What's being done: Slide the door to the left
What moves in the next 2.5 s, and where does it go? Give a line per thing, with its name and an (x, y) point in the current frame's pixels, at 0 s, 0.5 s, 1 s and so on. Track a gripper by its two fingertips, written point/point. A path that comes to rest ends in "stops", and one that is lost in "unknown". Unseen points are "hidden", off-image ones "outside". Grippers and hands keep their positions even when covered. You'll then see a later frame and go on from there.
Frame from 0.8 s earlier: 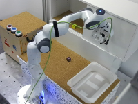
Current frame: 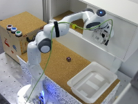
white sliding cabinet door: (108, 32) (106, 31) (105, 30) (102, 29) (94, 25) (84, 20)
gripper: (107, 36)/(100, 33) (105, 35)/(103, 34) (104, 34)/(102, 33) (100, 32)/(98, 31) (91, 28)/(89, 27) (81, 23)/(79, 22)

